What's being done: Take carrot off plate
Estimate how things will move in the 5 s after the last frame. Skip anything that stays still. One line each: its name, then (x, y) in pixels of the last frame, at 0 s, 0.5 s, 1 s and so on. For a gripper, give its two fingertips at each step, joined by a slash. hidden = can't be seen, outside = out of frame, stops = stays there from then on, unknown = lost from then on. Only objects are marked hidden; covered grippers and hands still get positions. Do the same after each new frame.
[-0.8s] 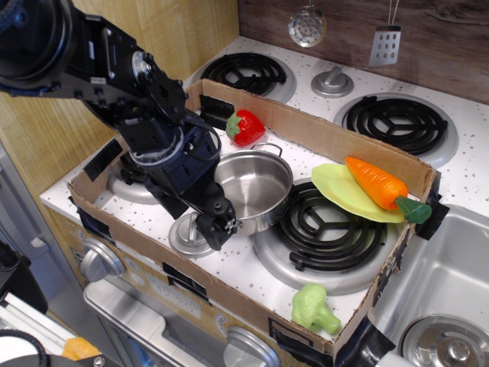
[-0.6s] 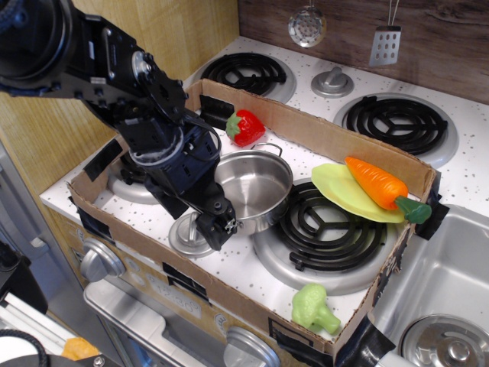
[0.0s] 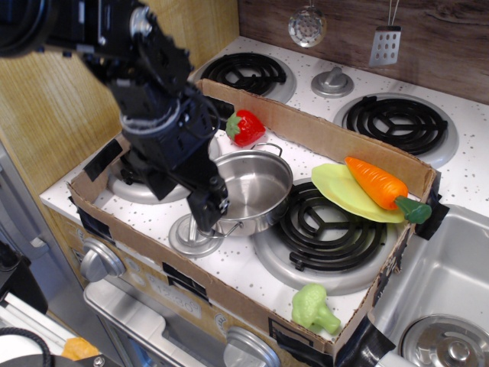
orange toy carrot: (385, 189) (385, 189) (385, 189) (385, 189) (385, 189) (385, 189) (378, 190) (378, 188) (353, 172) (320, 152) (303, 149)
black robot gripper: (160, 197)/(205, 229) (212, 167)/(271, 175) (283, 155)/(351, 161) (325, 156)/(390, 164) (338, 164)/(400, 169) (347, 179)/(408, 180) (347, 190)/(397, 189) (352, 191)/(395, 188) (326, 178)/(369, 171) (293, 162)/(334, 149) (279, 164)/(313, 147)

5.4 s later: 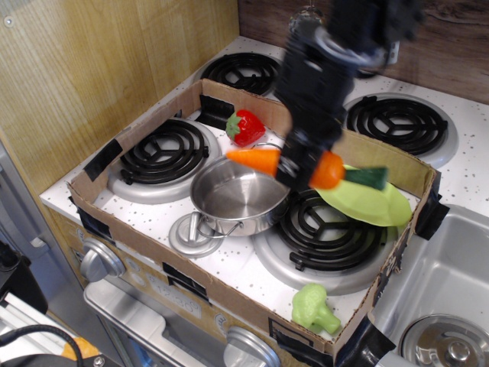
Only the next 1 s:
orange toy carrot: (309, 167) (319, 219) (293, 245)
black robot gripper: (290, 187)/(313, 167) (311, 245)/(333, 223) (290, 272)/(311, 249)

